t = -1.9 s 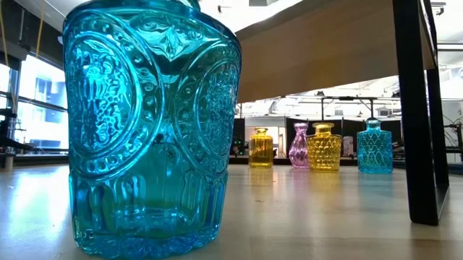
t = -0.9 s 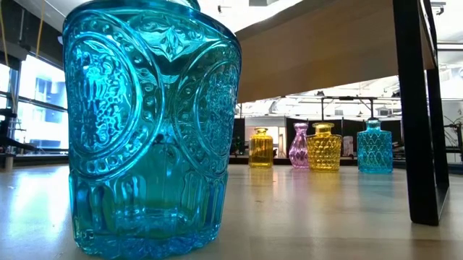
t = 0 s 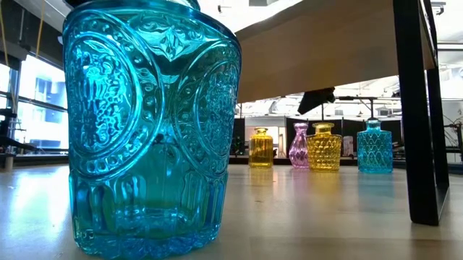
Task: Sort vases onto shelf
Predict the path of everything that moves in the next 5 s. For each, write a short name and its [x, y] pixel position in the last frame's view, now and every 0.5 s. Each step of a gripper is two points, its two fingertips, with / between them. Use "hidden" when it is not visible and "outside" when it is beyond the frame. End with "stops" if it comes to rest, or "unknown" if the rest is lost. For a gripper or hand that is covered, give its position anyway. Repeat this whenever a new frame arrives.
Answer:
pink glass vase: [300, 146] [300, 146] [300, 146] [300, 146] [300, 146] [300, 146] [301, 136] [301, 121] hidden [283, 5] [274, 2]
black robot gripper: [298, 111]/[302, 114] [302, 114]/[307, 119] [302, 116]/[307, 121] [298, 126]/[307, 131] [298, 127]/[306, 131] [298, 128]/[305, 130] [298, 117]/[305, 118] [299, 100]/[305, 101] outside outside outside

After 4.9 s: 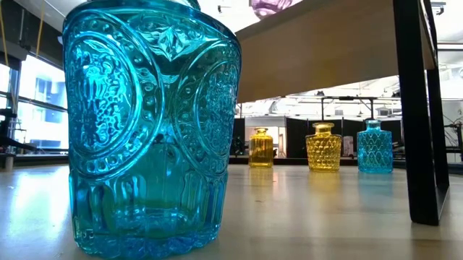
pink glass vase: [273, 1] [277, 3] [283, 3] [283, 3] [281, 4] [280, 5] [280, 6] [282, 5] [286, 5] [289, 4] hidden

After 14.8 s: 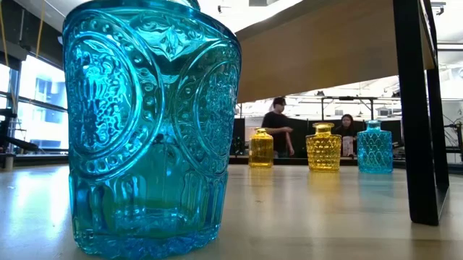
pink glass vase: hidden hidden hidden hidden hidden [18, 32] [148, 11] [225, 5] [223, 8] [216, 6] [210, 2]

